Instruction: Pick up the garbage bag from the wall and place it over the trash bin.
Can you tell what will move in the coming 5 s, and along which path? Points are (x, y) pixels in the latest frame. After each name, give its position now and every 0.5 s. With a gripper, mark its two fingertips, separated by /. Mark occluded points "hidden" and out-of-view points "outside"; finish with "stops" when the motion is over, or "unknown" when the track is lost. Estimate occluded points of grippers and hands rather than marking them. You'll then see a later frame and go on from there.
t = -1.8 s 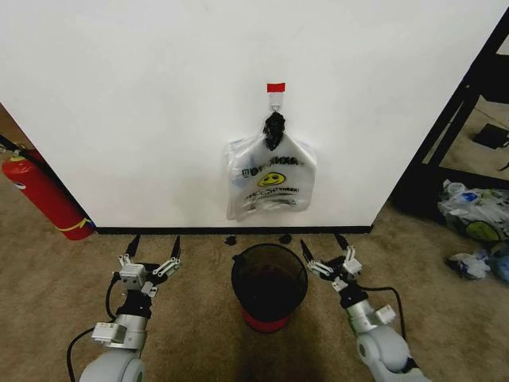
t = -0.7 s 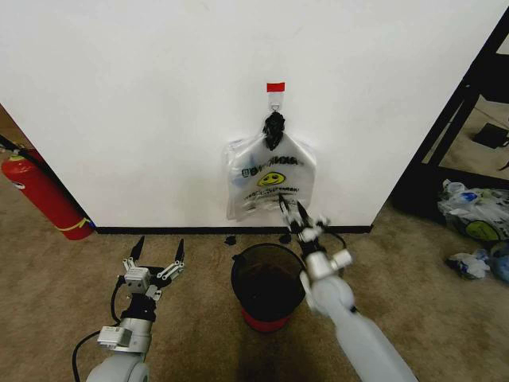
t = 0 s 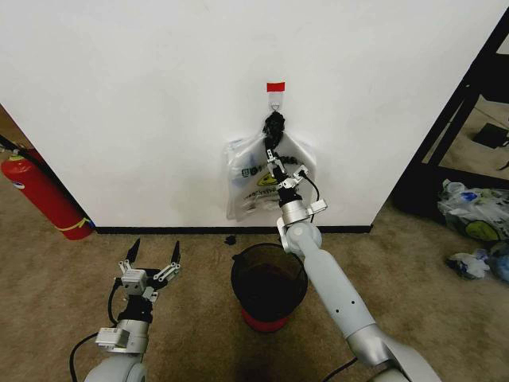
clear smiley garbage bag with blue handles: (271, 174) (271, 174) (272, 174) (274, 176) (278, 180) (280, 181) (287, 195) (291, 201) (294, 201) (283, 190) (275, 186)
robot's right gripper: (275, 152)/(268, 142) (273, 145)/(269, 140) (275, 144)/(275, 144) (276, 180)/(276, 180) (289, 220)/(289, 220) (298, 220)/(298, 220) (301, 246)/(300, 247) (313, 270)/(313, 270) (321, 271)/(321, 271) (318, 228)/(314, 233) (332, 203)/(313, 218)

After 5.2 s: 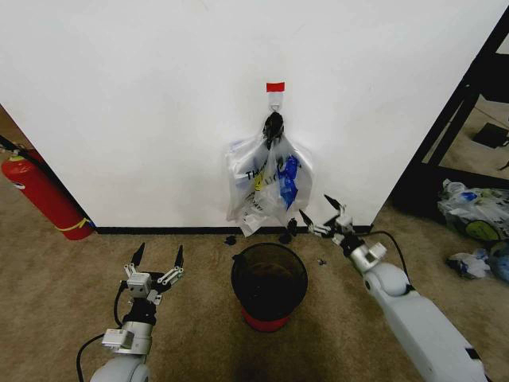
robot's left gripper: (144, 244)/(179, 246) (140, 247)/(175, 248) (139, 248)/(175, 249) (138, 248)/(173, 249) (139, 248)/(174, 249) (138, 248)/(173, 249) (174, 209)/(209, 219) (244, 207)/(275, 221) (267, 196)/(295, 210) (262, 196)/(279, 205) (259, 192)/(273, 199)
robot's right gripper: (325, 200)/(304, 214) (316, 180)/(302, 198) (313, 187)/(303, 197) (304, 188)/(294, 199) (297, 192)/(290, 199) (297, 188)/(297, 188) (299, 181)/(299, 181) (297, 196)/(297, 196) (298, 192)/(298, 192) (299, 193)/(299, 193) (299, 198)/(299, 198)

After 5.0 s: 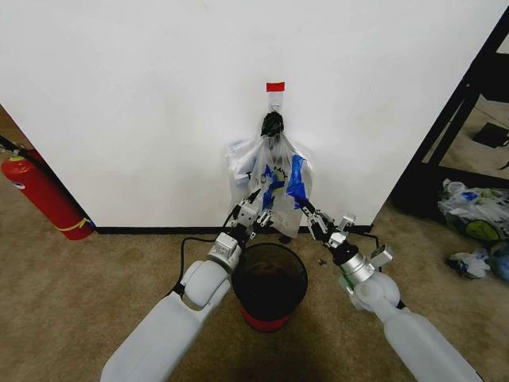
clear smiley garbage bag with blue handles: (280, 185) (279, 187) (279, 187) (279, 186) (279, 187) (276, 190) (273, 210) (269, 212) (269, 220) (271, 239) (271, 263)
robot's left gripper: (259, 192)/(273, 199) (251, 215)/(277, 234) (250, 195)/(279, 214) (253, 192)/(275, 207) (254, 188)/(264, 194) (246, 183)/(246, 183) (230, 215)/(230, 215) (221, 210)/(221, 210) (203, 192)/(204, 192) (220, 231)/(220, 231) (223, 257)/(223, 257)
robot's right gripper: (299, 198)/(299, 198) (300, 196)/(300, 196) (299, 198)/(299, 198) (301, 199)/(301, 199) (300, 198)/(300, 198) (303, 204)/(303, 204) (305, 244)/(305, 244) (313, 243)/(313, 243) (323, 228)/(323, 228) (315, 253)/(315, 253) (305, 283)/(305, 284)

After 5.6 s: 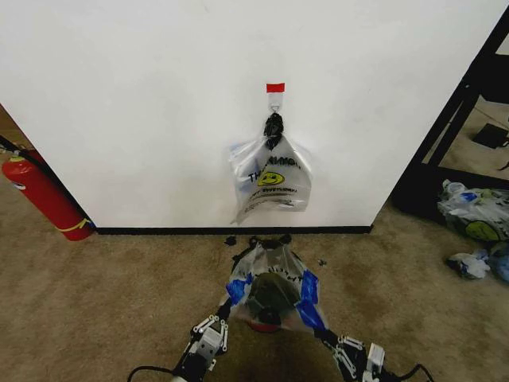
clear smiley garbage bag with blue handles: (272, 290) (272, 293) (271, 296) (271, 299) (271, 301) (268, 302) stops
robot's left gripper: (229, 299)/(229, 299) (225, 302)/(225, 302) (223, 305)/(223, 305) (219, 306)/(219, 306) (202, 308)/(214, 317) (186, 308)/(210, 331) (209, 318)/(229, 348) (214, 270)/(239, 301) (228, 238)/(248, 258) (237, 248)/(257, 264) (244, 247)/(254, 253)
robot's right gripper: (317, 328)/(317, 328) (324, 322)/(324, 323) (324, 308)/(324, 308) (320, 303)/(319, 304) (347, 302)/(338, 315) (361, 272)/(349, 297) (349, 267)/(336, 293) (355, 251)/(339, 273) (338, 248)/(322, 278) (337, 250)/(320, 280) (340, 253)/(322, 283)

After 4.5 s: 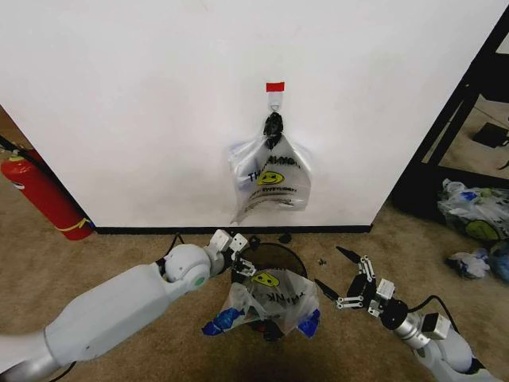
clear smiley garbage bag with blue handles: (267, 302) (267, 302) (279, 301) (274, 287) (265, 281) (264, 279) (264, 279) (264, 279) (265, 279) (263, 279) (259, 275)
black mesh trash bin with red base: (269, 286) (269, 286) (266, 287) (253, 279) (242, 278) stops
robot's left gripper: (237, 248)/(257, 264) (244, 247)/(254, 253) (248, 258)/(249, 258) (217, 261)/(219, 261) (209, 273)/(210, 272) (204, 271)/(210, 268) (232, 253)/(256, 266) (265, 248)/(293, 263) (266, 257)/(285, 268) (273, 259)/(277, 261) (252, 253)/(252, 253)
robot's right gripper: (337, 250)/(320, 280) (340, 253)/(322, 283) (340, 251)/(323, 280) (343, 245)/(325, 272) (341, 246)/(323, 274) (339, 249)/(322, 279) (339, 251)/(322, 278) (346, 259)/(334, 289) (340, 259)/(327, 289) (338, 257)/(325, 286) (335, 259)/(322, 287)

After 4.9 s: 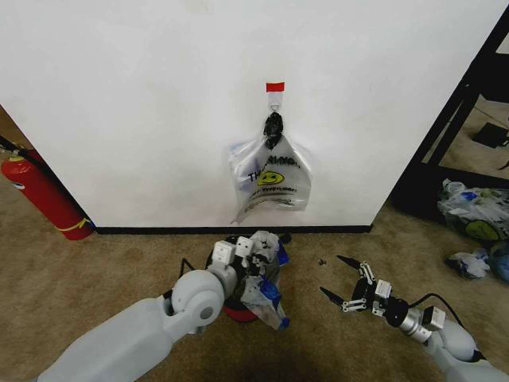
clear smiley garbage bag with blue handles: (260, 277) (254, 267) (252, 266) (259, 270) (254, 268) (255, 269) (256, 269) (261, 266) (265, 263) (268, 266) (269, 269)
black mesh trash bin with red base: (243, 278) (243, 278) (243, 278) (243, 278) (243, 278) (243, 278) (243, 278) (254, 274) (264, 270) (275, 270) (277, 268)
robot's left gripper: (257, 254)/(258, 254) (228, 250)/(228, 250) (223, 249)/(223, 249) (239, 252)/(240, 252) (229, 252)/(229, 252) (232, 254)/(232, 254) (233, 256)/(233, 256) (238, 257)/(238, 257) (228, 249)/(228, 249) (222, 246)/(222, 246) (218, 244)/(225, 246)
robot's right gripper: (337, 258)/(324, 287) (328, 257)/(315, 282) (316, 263)/(301, 279) (302, 256)/(283, 260) (291, 262)/(268, 264) (280, 258)/(258, 258) (274, 265)/(262, 265) (270, 265)/(269, 265) (291, 255)/(291, 255) (305, 258)/(305, 258) (305, 256)/(305, 256)

